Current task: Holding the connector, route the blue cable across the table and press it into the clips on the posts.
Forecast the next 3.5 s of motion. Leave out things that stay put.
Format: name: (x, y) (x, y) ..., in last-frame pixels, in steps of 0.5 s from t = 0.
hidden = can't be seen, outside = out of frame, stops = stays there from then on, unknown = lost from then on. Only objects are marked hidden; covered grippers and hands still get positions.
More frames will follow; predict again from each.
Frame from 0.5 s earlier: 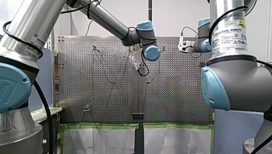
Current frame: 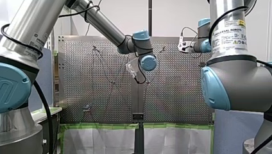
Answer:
robot's left gripper: (146, 56) (142, 63) (138, 69) (132, 78) (126, 86) stops

